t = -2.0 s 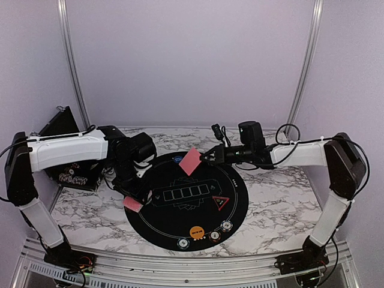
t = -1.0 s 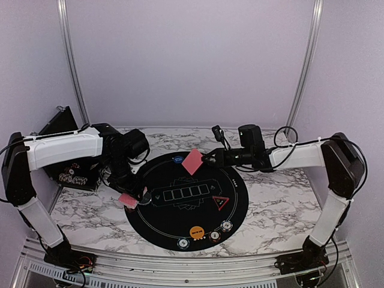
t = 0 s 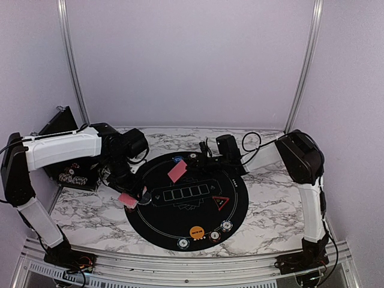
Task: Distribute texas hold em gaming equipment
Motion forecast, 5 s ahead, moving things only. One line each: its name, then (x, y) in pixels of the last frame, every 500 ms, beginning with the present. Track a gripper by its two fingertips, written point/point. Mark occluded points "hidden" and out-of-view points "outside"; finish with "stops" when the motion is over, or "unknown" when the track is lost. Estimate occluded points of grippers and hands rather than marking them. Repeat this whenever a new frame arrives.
red-backed playing card: (178, 171) (174, 168) (171, 166) (167, 164) stops
red-backed playing card: (134, 195) (133, 196) (133, 196) (133, 196) (133, 196) (133, 196) (137, 196) (140, 196) (145, 196) (157, 196) (161, 196)
deck of red-backed cards: (133, 196) (133, 197) (132, 197) (132, 197) (132, 197) (133, 197) (136, 197) (140, 197) (145, 197) (156, 197) (161, 197)
robot's left gripper: (125, 193)/(139, 199) (124, 193)/(139, 200) (124, 194)/(139, 200) (124, 194)/(138, 201) (124, 194)/(138, 201) (124, 194)/(138, 200) (124, 194)/(138, 200) (125, 194)/(139, 201) (137, 194)/(152, 202) (150, 192)/(164, 201) (154, 192)/(168, 201)
robot's right gripper: (187, 168)/(187, 168) (191, 165)/(191, 165) (186, 162)/(186, 162) (177, 163)/(177, 164) (172, 160)/(173, 161) (170, 153)/(174, 155) (168, 143)/(176, 146) (174, 148)/(183, 151) (185, 169)/(193, 174) (183, 177)/(191, 184) (178, 177)/(185, 184)

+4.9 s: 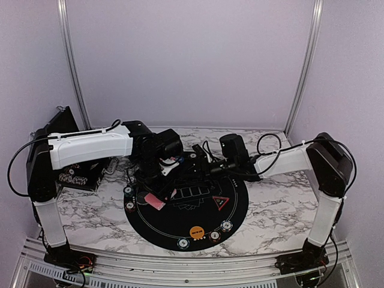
robot's right gripper: (179, 176)/(186, 183) (171, 182)/(177, 190) (165, 185)/(172, 193) (166, 186)/(172, 192) (168, 183)/(174, 189) (168, 183)/(174, 189) (164, 186)/(171, 193) (166, 184)/(172, 190) (169, 182)/(175, 187) (165, 183)/(171, 190) (162, 187)/(167, 192)

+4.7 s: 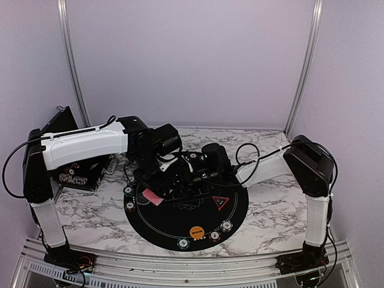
red-backed playing card: (159, 191) (160, 191) (163, 187) (164, 187) (163, 188) (163, 188) (163, 188) (163, 189) (163, 189) (165, 187) (169, 181)
robot's right gripper: (162, 186)/(168, 193) (164, 185)/(169, 190) (168, 182)/(172, 186) (169, 180)/(173, 184) (172, 177)/(177, 183) (177, 177)/(181, 181) (176, 178)/(178, 180) (175, 179)/(176, 180) (176, 179)/(176, 179) (179, 177)/(179, 177) (180, 175)/(180, 175)

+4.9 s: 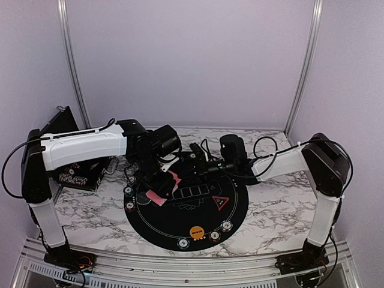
red-backed playing card: (168, 182) (174, 178) (181, 174) (190, 173) (186, 188) (174, 213) (169, 224) (169, 224) (187, 214) (229, 201) (241, 206)
deck of red-backed cards: (162, 193) (159, 196) (158, 197) (155, 197) (152, 193) stops
robot's left gripper: (155, 187)/(168, 197) (152, 190)/(166, 200) (151, 192)/(165, 202) (148, 191)/(162, 200) (145, 188)/(159, 197) stops
robot's right gripper: (179, 175)/(179, 175) (185, 170)/(185, 170) (192, 167)/(192, 167) (202, 167)/(202, 167) (196, 181)/(196, 181) (182, 206)/(182, 206) (178, 215)/(178, 215) (178, 215)/(178, 215) (193, 192)/(193, 192) (248, 189)/(248, 189) (253, 202)/(253, 202)

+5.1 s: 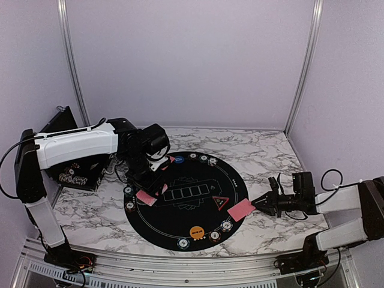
robot's right gripper: (252, 203)/(254, 206) (250, 194)/(261, 200) (231, 181)/(242, 186) (183, 175)/(191, 182) (167, 176)/(174, 183) (158, 180)/(165, 187) (156, 186)/(162, 192) (157, 185)/(162, 189) (160, 183)/(165, 187) (162, 182)/(167, 186) (162, 181)/(168, 186)

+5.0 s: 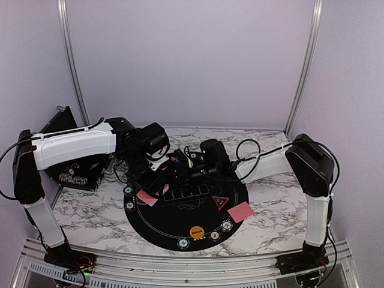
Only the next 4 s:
robot's right gripper: (161, 181)/(168, 187) (159, 185)/(164, 189) (162, 182)/(165, 185) (164, 181)/(167, 184) (170, 179)/(173, 182) (166, 180)/(171, 184) (158, 188)/(163, 194) (159, 188)/(160, 191) (159, 188)/(160, 189)

